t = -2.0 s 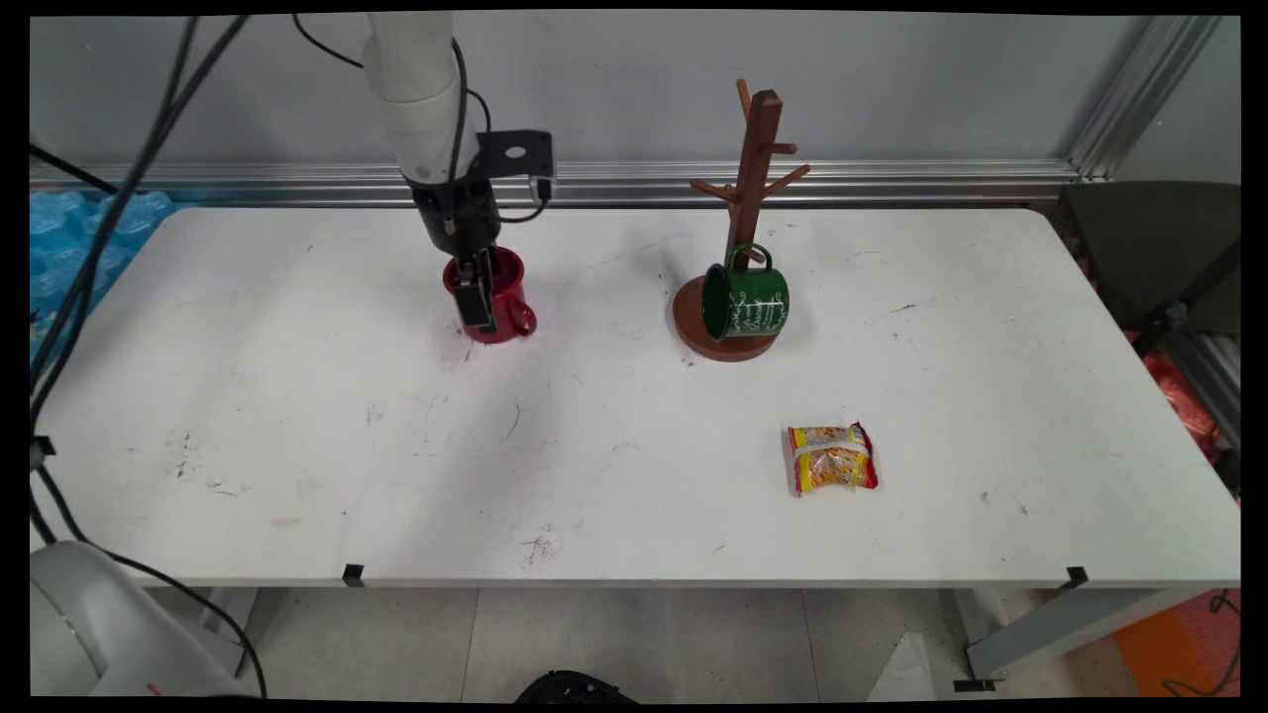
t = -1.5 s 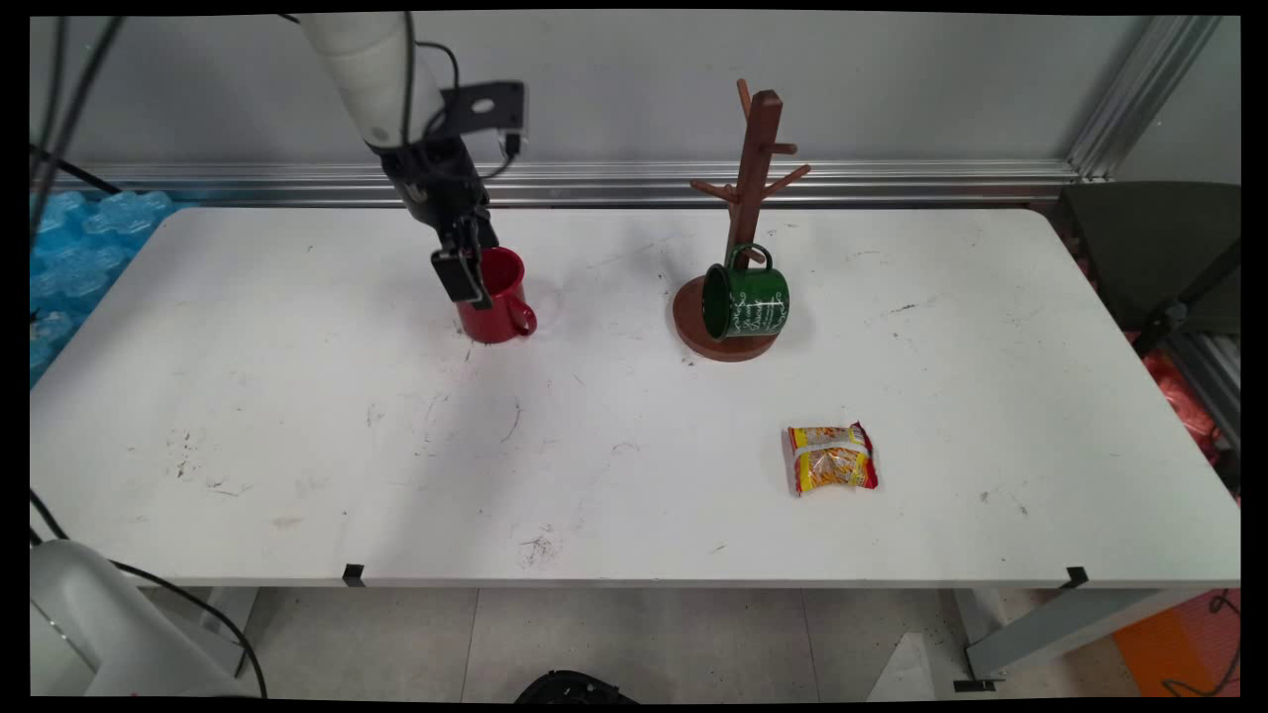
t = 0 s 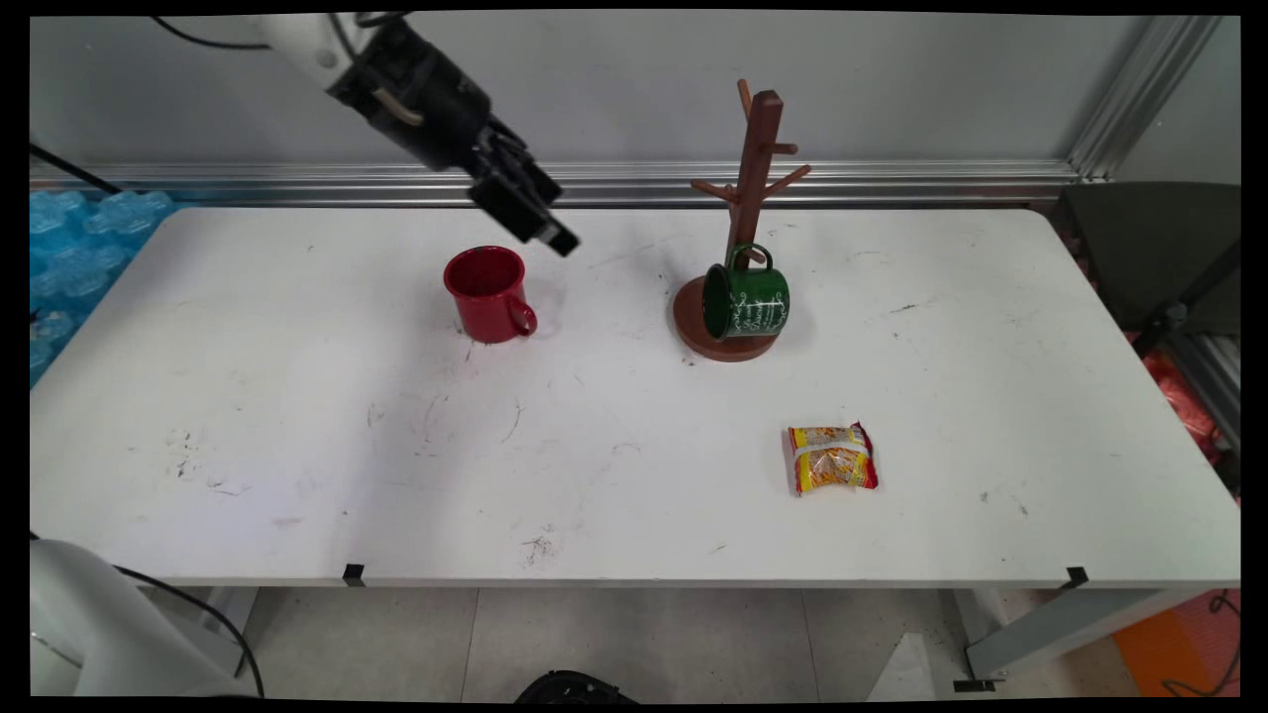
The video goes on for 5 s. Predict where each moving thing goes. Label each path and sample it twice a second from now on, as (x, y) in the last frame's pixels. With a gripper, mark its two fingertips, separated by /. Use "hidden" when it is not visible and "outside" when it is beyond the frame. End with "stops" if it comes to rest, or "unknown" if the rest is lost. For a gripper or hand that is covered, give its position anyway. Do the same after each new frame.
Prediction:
robot gripper: (569, 250)/(553, 196) (621, 261)/(602, 217) (673, 273)/(651, 238) (722, 284)/(698, 258) (740, 297)/(713, 270) (758, 309)/(728, 282) (775, 319)/(741, 292) (772, 320)/(748, 301) (762, 319)/(750, 309) (767, 322)/(754, 312) (776, 325)/(762, 315)

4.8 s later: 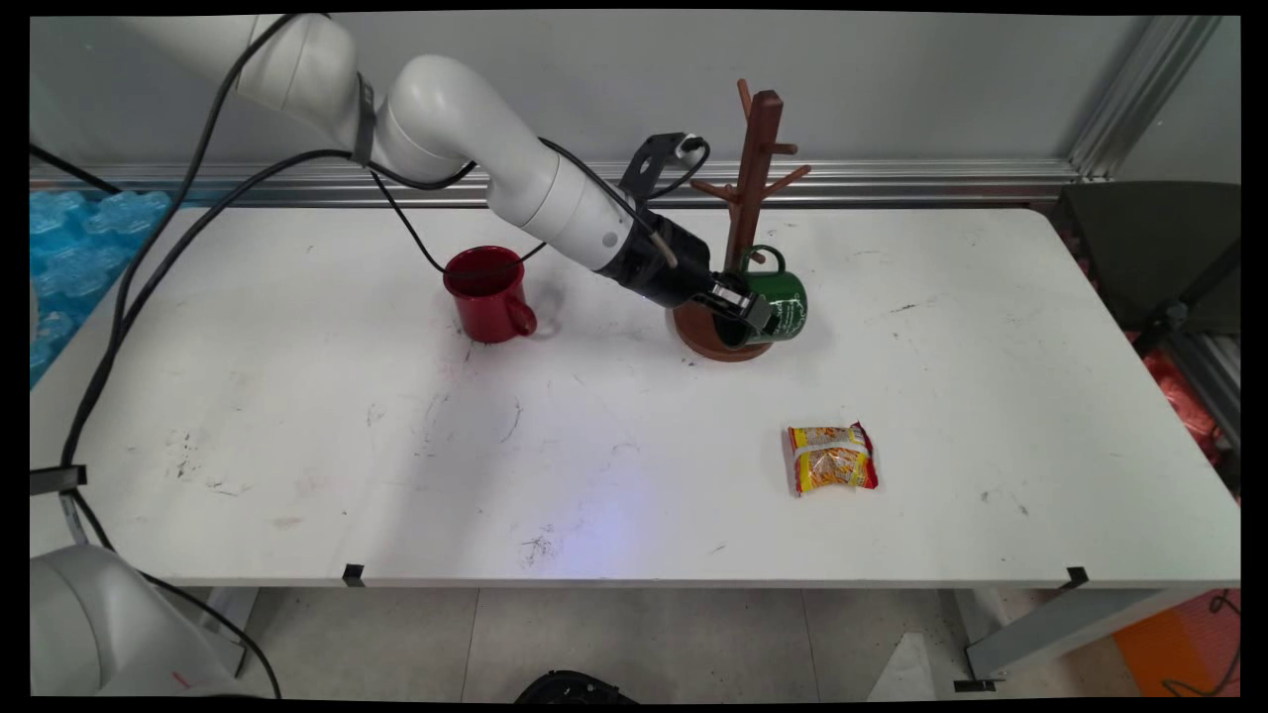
green patterned mug: (763, 303) (771, 307) (769, 314) (750, 320) (712, 313) (662, 293) (606, 282) (545, 286) (511, 305) (487, 332) (472, 358)
robot gripper: (773, 323)/(759, 313) (781, 330)/(766, 320) (777, 339)/(762, 329) (755, 349)/(741, 337) (710, 344)/(699, 332) (654, 326)/(645, 314) (593, 315)/(587, 304) (526, 320)/(523, 308) (487, 339)/(487, 325) (462, 362)/(464, 349) (444, 388)/(448, 374)

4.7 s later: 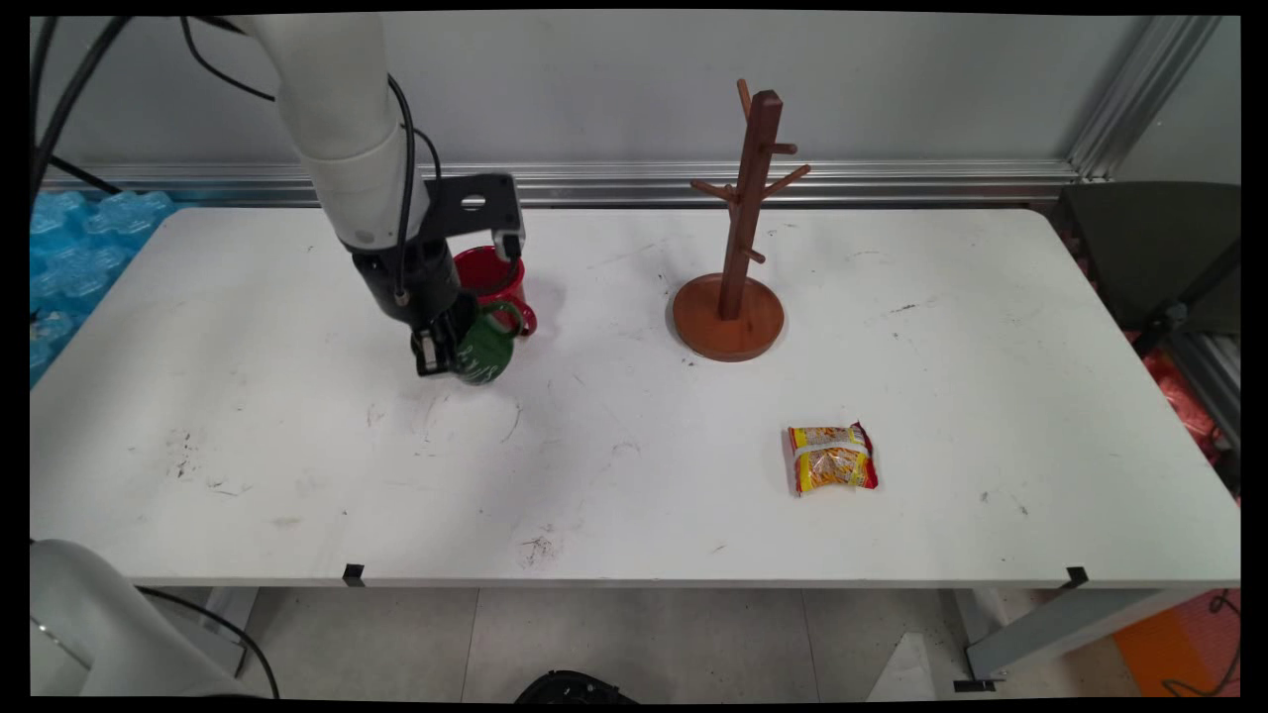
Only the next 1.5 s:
green patterned mug: (479, 341) (468, 367) (464, 376) (462, 382)
robot gripper: (454, 370)/(456, 356) (439, 396)/(445, 382) (433, 408)/(442, 395) (430, 416)/(440, 402)

